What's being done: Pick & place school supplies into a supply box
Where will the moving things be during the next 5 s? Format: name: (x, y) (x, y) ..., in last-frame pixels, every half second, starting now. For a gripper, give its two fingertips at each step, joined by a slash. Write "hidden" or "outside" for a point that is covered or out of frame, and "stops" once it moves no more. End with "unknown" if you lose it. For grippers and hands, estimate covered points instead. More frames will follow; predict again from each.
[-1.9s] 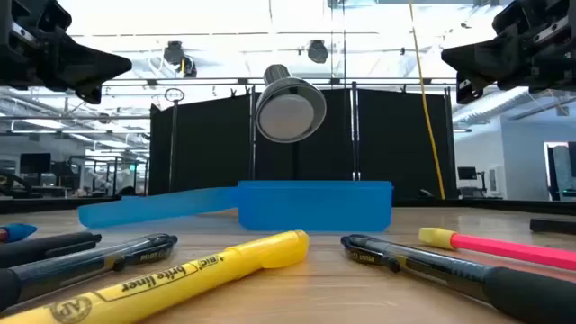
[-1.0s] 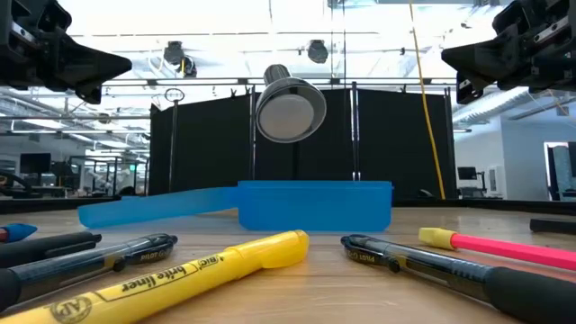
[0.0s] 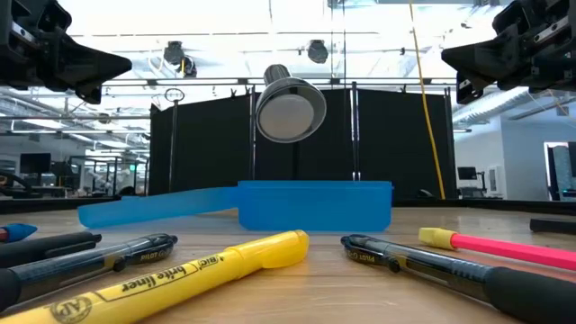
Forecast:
robot's left gripper: (132, 64)/(130, 62) (132, 64)/(130, 62) (132, 64)/(130, 62) (132, 64)/(130, 62) (132, 63)/(130, 61) (126, 74)/(126, 74) (146, 66)/(146, 66) (121, 33)/(121, 33) (32, 51)/(33, 51) (5, 160)/(14, 157) (21, 169)/(41, 164)
robot's right gripper: (444, 61)/(444, 61) (444, 61)/(444, 61) (444, 61)/(444, 61) (444, 61)/(444, 61) (445, 53)/(445, 53) (446, 83)/(446, 83) (448, 93)/(448, 93) (448, 92)/(448, 92) (448, 92)/(448, 92) (447, 85)/(447, 85) (446, 84)/(446, 84)

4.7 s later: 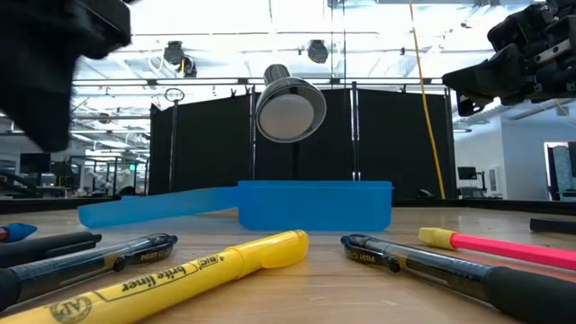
red pencil with blue eraser cap: (7, 234) (7, 234) (7, 234) (7, 234) (8, 234) (10, 224) (17, 184) (99, 86) (233, 102) (291, 154) (292, 182)
robot's left gripper: (61, 159)/(63, 158) (13, 174)/(63, 164) outside/(57, 205) outside/(41, 272) outside (8, 272)/(17, 271) (53, 198)/(59, 198) (185, 91)/(189, 89) (300, 118)/(302, 116) (307, 192)/(311, 191) (308, 185)/(312, 184)

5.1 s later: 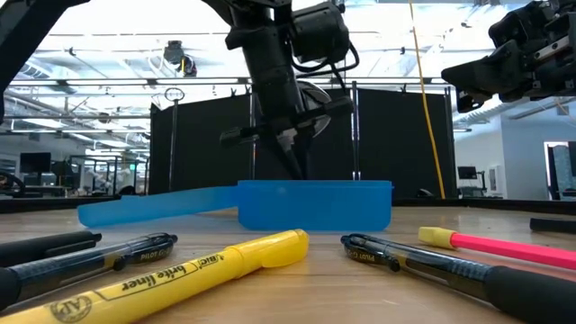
blue plastic supply box with hinged lid: (261, 206) (261, 206) (258, 205) (252, 203) stops
red pencil with blue eraser cap: (292, 187) (284, 197) hidden hidden hidden hidden hidden hidden hidden hidden hidden
robot's left gripper: (304, 185)/(308, 184) (290, 184)/(294, 184) (283, 190)/(287, 190) (278, 207)/(282, 207) (273, 206)/(287, 207) (282, 171)/(302, 170) (311, 63)/(324, 52) (305, 105)/(314, 96) (294, 159)/(288, 161) (278, 193)/(271, 201) (280, 203)/(278, 207)

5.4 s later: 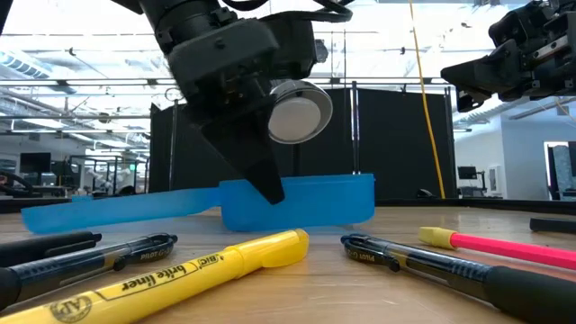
blue plastic supply box with hinged lid: (227, 206) (212, 208) (205, 210) (211, 210) stops
robot's left gripper: (283, 202)/(283, 202) (267, 206)/(267, 206) (262, 206)/(262, 207) (292, 186)/(292, 185) (212, 87)/(212, 66) outside outside outside outside outside outside

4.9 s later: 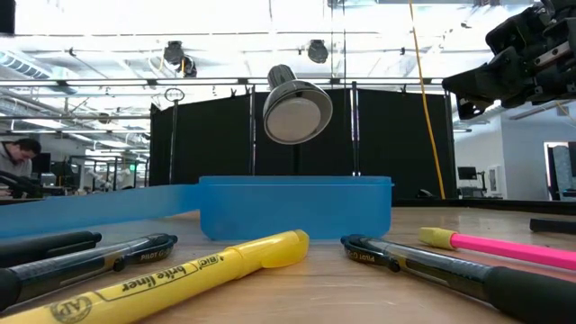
robot's right gripper: (447, 88)/(447, 88) (446, 88)/(446, 88) (445, 82)/(445, 82) (446, 87)/(446, 87) (446, 89)/(446, 89) (447, 93)/(447, 93) (445, 78)/(445, 78) (437, 74)/(437, 74) stops

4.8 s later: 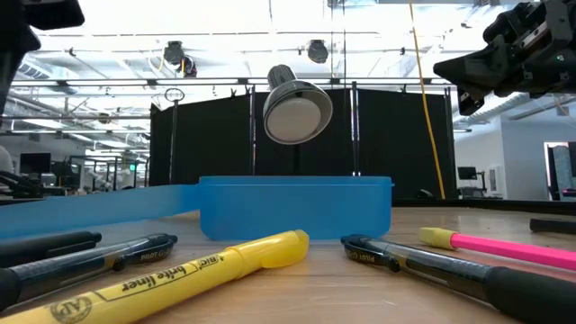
red pencil with blue eraser cap: hidden hidden hidden hidden hidden hidden hidden hidden (64, 100) (197, 97) (266, 102)
pink highlighter: hidden hidden hidden hidden hidden hidden hidden hidden (64, 100) (197, 97) (266, 102)
robot's left gripper: outside outside outside outside outside outside outside outside (83, 98)/(68, 104) (227, 80)/(217, 84) (290, 122)/(281, 126)

